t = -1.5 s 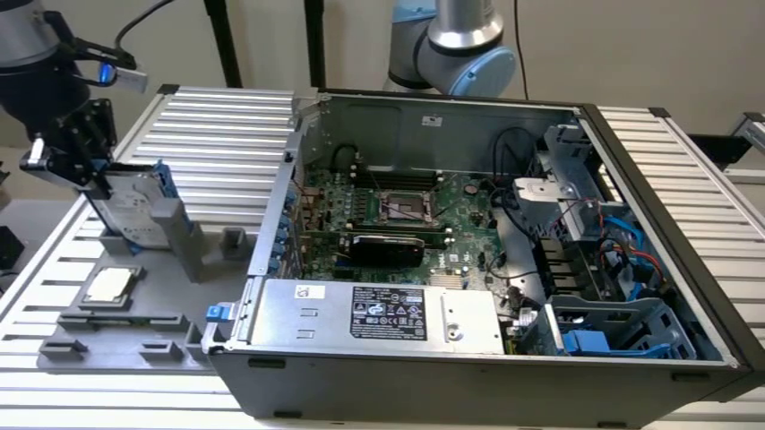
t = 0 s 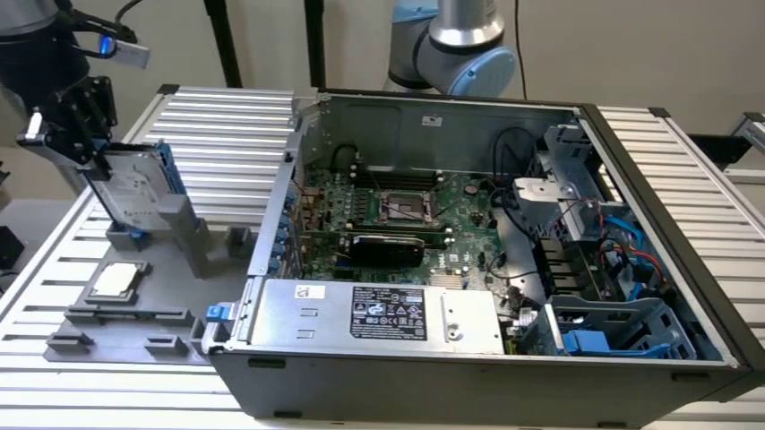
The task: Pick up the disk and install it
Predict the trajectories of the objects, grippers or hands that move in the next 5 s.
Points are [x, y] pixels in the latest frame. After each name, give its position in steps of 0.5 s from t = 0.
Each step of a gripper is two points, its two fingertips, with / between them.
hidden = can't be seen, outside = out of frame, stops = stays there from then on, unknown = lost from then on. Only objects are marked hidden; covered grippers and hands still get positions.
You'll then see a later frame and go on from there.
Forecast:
hard disk in blue caddy: [141, 195] [137, 186] [136, 171] [136, 156] [139, 141] [145, 126] [151, 111] [158, 97] [169, 81] [178, 73] [197, 74]
gripper: [109, 172]/[109, 172] [106, 162]/[106, 162] [102, 149]/[102, 149] [101, 133]/[101, 133] [105, 118]/[105, 118] [112, 102]/[112, 102] [121, 85]/[121, 85] [131, 65]/[131, 65] [141, 49]/[141, 49] [152, 41]/[152, 41] [170, 41]/[170, 41]

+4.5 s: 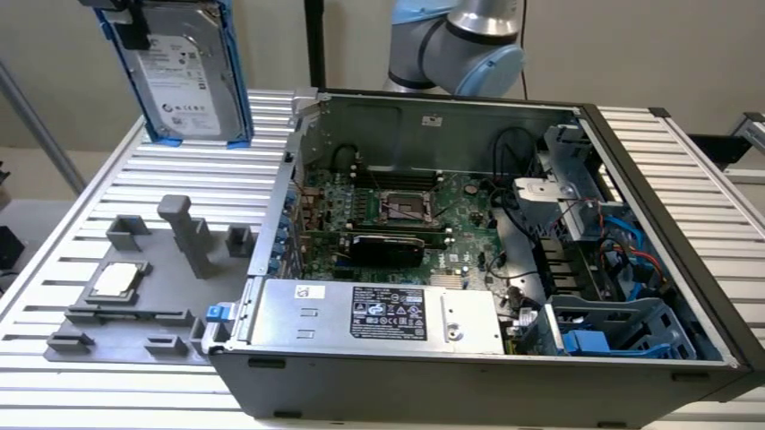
hard disk in blue caddy: [178, 73] [197, 74] [217, 76] [240, 78] [264, 79] [288, 81] [312, 84] [338, 87] [364, 92] [390, 97] [414, 104]
gripper: [152, 41]/[152, 41] [170, 41]/[170, 41] [192, 42]/[192, 42] [216, 44]/[216, 44] [239, 46]/[239, 46] [264, 48]/[264, 48] [288, 51]/[288, 51] [314, 55]/[314, 55] [339, 59]/[339, 59] [365, 64]/[365, 64] [392, 70]/[392, 70]

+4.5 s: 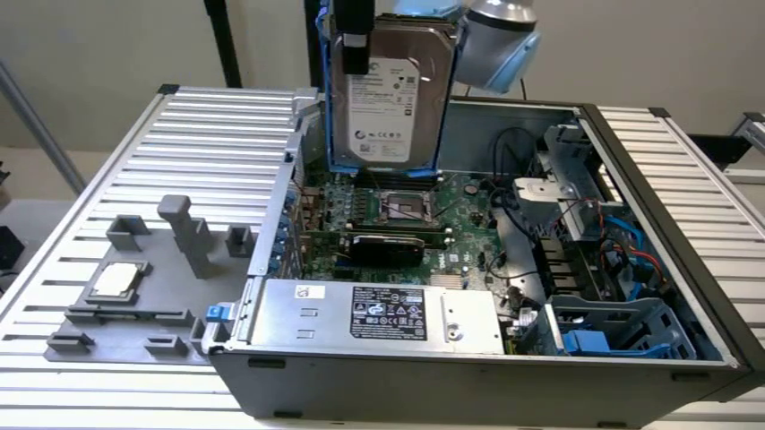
hard disk in blue caddy: [390, 97] [414, 104] [438, 111] [462, 118] [486, 125] [508, 135] [528, 146] [549, 158] [570, 169] [598, 182] [626, 196]
gripper: [365, 64]/[365, 64] [392, 70]/[392, 70] [417, 77]/[417, 77] [438, 85]/[438, 85] [461, 93]/[461, 93] [484, 102]/[484, 102] [506, 112]/[506, 112] [526, 122]/[526, 122] [543, 134]/[543, 134] [561, 146]/[561, 146] [601, 167]/[601, 167]

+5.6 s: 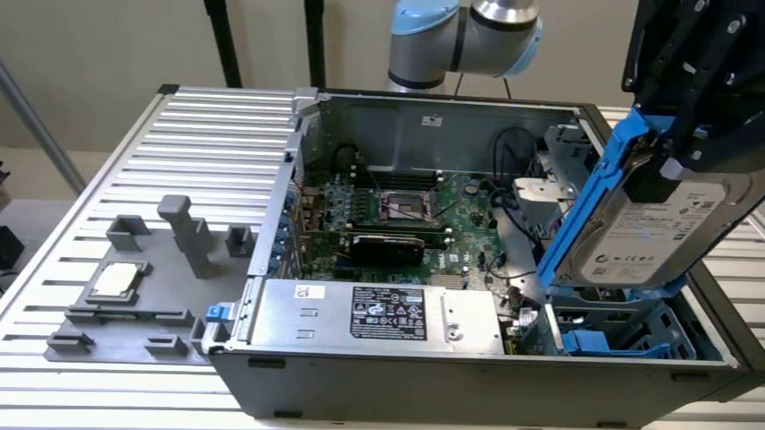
hard disk in blue caddy: [656, 211] [668, 214] [679, 216] [691, 218] [695, 219] [692, 222] [685, 227] [679, 237] [674, 246] [669, 250] [665, 255]
gripper: [642, 179]/[642, 179] [674, 183]/[674, 183] [686, 185]/[686, 185] [686, 185]/[686, 185] [686, 185]/[686, 185] [684, 187]/[684, 187] [679, 194]/[679, 194] [678, 204]/[678, 204] [671, 213]/[671, 213] [664, 221]/[664, 221] [659, 225]/[659, 225]

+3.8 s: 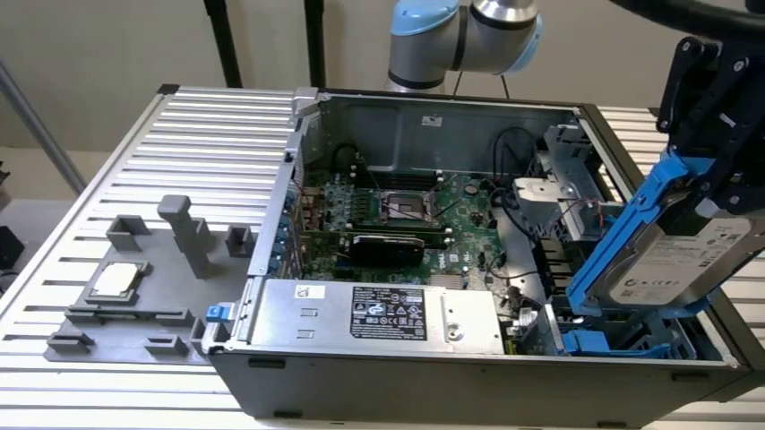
hard disk in blue caddy: [675, 244] [671, 248] [667, 253] [662, 258] [659, 262] [657, 265] [653, 268] [648, 271] [644, 274] [640, 278] [636, 283]
gripper: [674, 209]/[674, 209] [666, 218]/[666, 218] [660, 224]/[660, 224] [658, 227]/[658, 227] [656, 230]/[656, 230] [654, 233]/[654, 233] [651, 237]/[651, 237] [647, 239]/[647, 239] [642, 242]/[642, 242] [638, 245]/[638, 245] [633, 250]/[633, 250]

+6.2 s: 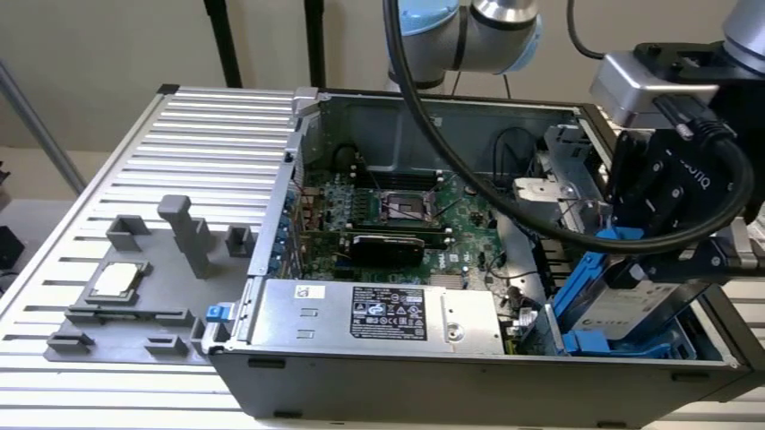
hard disk in blue caddy: [628, 294] [622, 299] [617, 304] [612, 309] [600, 337] [595, 348] stops
gripper: [621, 265]/[621, 265] [616, 272]/[616, 272] [611, 278]/[611, 278] [606, 284]/[606, 284] [591, 246]/[629, 321] [589, 244]/[630, 324] [589, 244]/[630, 324] [589, 244]/[630, 324] [589, 244]/[630, 324] [589, 244]/[630, 324] [595, 243]/[637, 323]

